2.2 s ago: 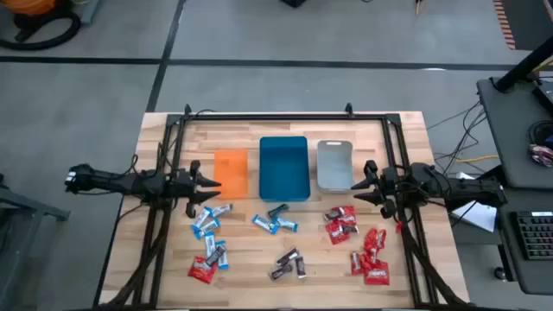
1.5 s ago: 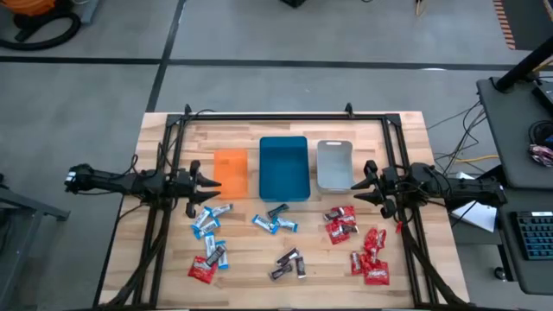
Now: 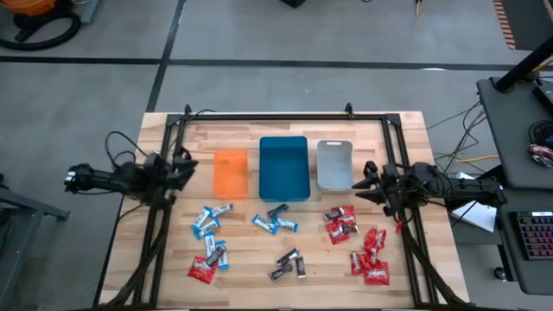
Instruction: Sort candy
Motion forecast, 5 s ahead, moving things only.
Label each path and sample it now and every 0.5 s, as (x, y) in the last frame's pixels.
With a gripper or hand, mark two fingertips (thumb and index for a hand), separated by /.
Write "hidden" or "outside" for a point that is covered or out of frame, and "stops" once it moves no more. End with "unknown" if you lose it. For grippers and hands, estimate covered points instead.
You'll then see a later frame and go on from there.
robot's left gripper: (198, 163)/(195, 169) (209, 161)/(208, 166) (223, 175)/(223, 180) (228, 176)/(227, 181) (228, 176)/(227, 181) stops
robot's right gripper: (353, 194)/(350, 189) (348, 184)/(347, 181) (343, 200)/(343, 198) (334, 194)/(335, 191) (353, 212)/(353, 208) (347, 216)/(347, 208) (342, 220)/(342, 211) (334, 218)/(334, 210) (334, 218)/(334, 212) (333, 215)/(333, 214) (324, 215)/(324, 215)

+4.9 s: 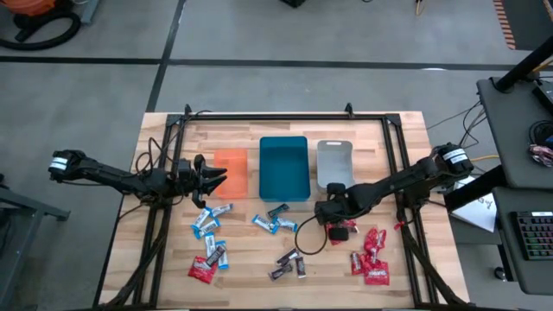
dark brown candy bar: hidden (289, 210) (290, 194) (291, 174) (290, 159) (286, 162) (277, 170) (271, 176) stops
robot's left gripper: (227, 172)/(227, 177) (227, 172)/(227, 177) (227, 172)/(227, 177) (227, 172)/(227, 177) (227, 172)/(227, 177) (226, 171)/(226, 176) (226, 170)/(226, 176) (227, 172)/(227, 177) (238, 193)/(238, 199) (212, 216)/(214, 223) (214, 211)/(217, 219)
robot's right gripper: (327, 215)/(327, 215) (294, 214)/(294, 213) (279, 168)/(280, 168) (290, 156)/(290, 155) (290, 156)/(290, 155) (283, 163)/(283, 162) (276, 170)/(277, 169) (277, 172)/(281, 166) (290, 179)/(293, 171) (294, 185)/(296, 177) (294, 187)/(297, 179)

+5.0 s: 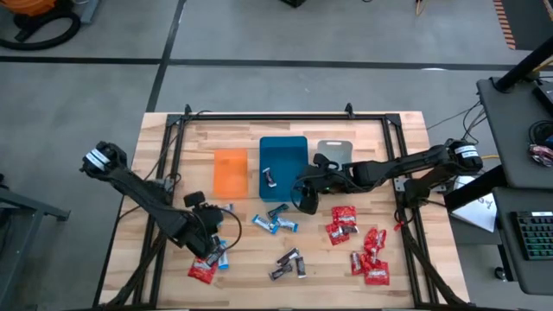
blue and white candy bar: (221, 210) (221, 210) (222, 211) (224, 208) (226, 194) (227, 180) (228, 172) (229, 169) (230, 168) (232, 175) (232, 175)
robot's left gripper: (214, 211)/(217, 219) (214, 207)/(218, 216) (215, 210)/(216, 211) (221, 216)/(222, 217) (228, 221)/(228, 221) (220, 184)/(221, 184) (220, 172)/(221, 172) (224, 167)/(224, 168) (224, 168)/(224, 169) (223, 166)/(226, 171) (238, 168)/(240, 173)
robot's right gripper: (294, 187)/(297, 179) (294, 187)/(297, 179) (294, 186)/(296, 179) (294, 186)/(296, 179) (294, 187)/(297, 180) (301, 188)/(303, 182) (303, 188)/(306, 183) (304, 188)/(306, 183) (303, 188)/(305, 183) (304, 188)/(305, 184) (311, 217)/(312, 214)

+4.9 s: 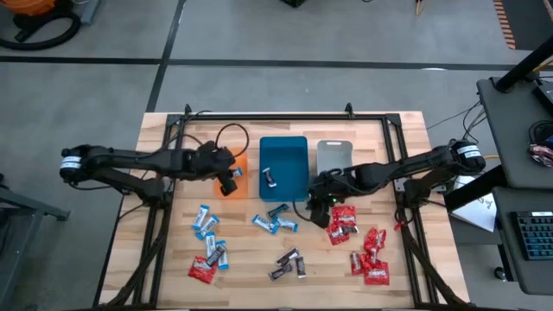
dark brown candy bar: (349, 229) hidden hidden hidden hidden hidden hidden (289, 176) (285, 173) hidden (286, 178)
robot's left gripper: (234, 165)/(237, 171) (244, 176)/(246, 181) (244, 176)/(246, 181) (244, 176)/(246, 181) (244, 176)/(246, 181) (244, 176)/(246, 181) (247, 183)/(248, 188) (245, 197)/(246, 202) (244, 202)/(245, 207) stops
robot's right gripper: (307, 210)/(308, 207) (349, 232)/(350, 229) (357, 229)/(359, 222) (351, 232)/(352, 223) (349, 232)/(349, 228) (347, 231)/(347, 230) (316, 215)/(316, 214) (291, 180)/(292, 179) (285, 169)/(286, 169) (290, 174)/(290, 173) (288, 176)/(290, 170)

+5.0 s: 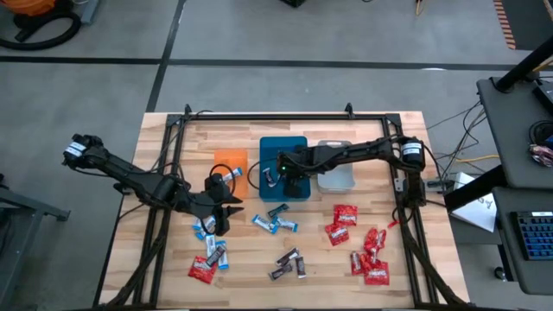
blue and white candy bar: (207, 227) (207, 227) (207, 227) (207, 227) (207, 227) (207, 227) hidden hidden hidden (229, 204) hidden
robot's left gripper: (242, 203)/(243, 208) (240, 204)/(242, 209) (228, 222)/(229, 227) (213, 223)/(215, 227) (210, 223)/(213, 227) (207, 219)/(214, 227) (208, 220)/(213, 225) (210, 222)/(213, 225) (220, 226)/(222, 230) (233, 189)/(233, 193) (232, 165)/(232, 169)
robot's right gripper: (288, 176)/(290, 170) (287, 174)/(290, 166) (292, 185)/(293, 177) (306, 197)/(307, 187) (315, 197)/(316, 187) stops

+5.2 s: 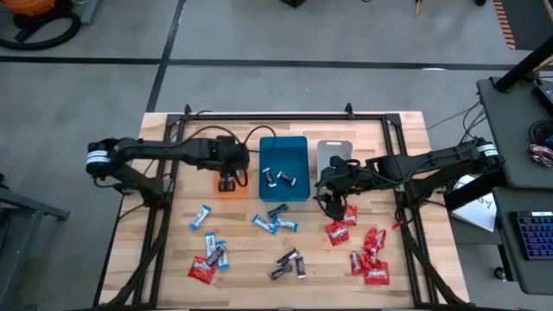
hand on the left: outside outside outside outside outside (85, 15)/(72, 23) outside (38, 227)/(31, 237) outside outside outside
robot's left gripper: (235, 165)/(235, 168) (235, 164)/(235, 167) (235, 161)/(235, 167) (239, 170)/(240, 177) (252, 191)/(252, 198) (252, 194)/(253, 201) stops
robot's right gripper: (314, 197)/(315, 187) (314, 197)/(315, 187) (315, 198)/(316, 188) (325, 207)/(328, 198) (340, 220)/(346, 214) (343, 234)/(350, 228) (339, 237)/(346, 231) (334, 233)/(337, 230) (332, 230)/(332, 230) stops

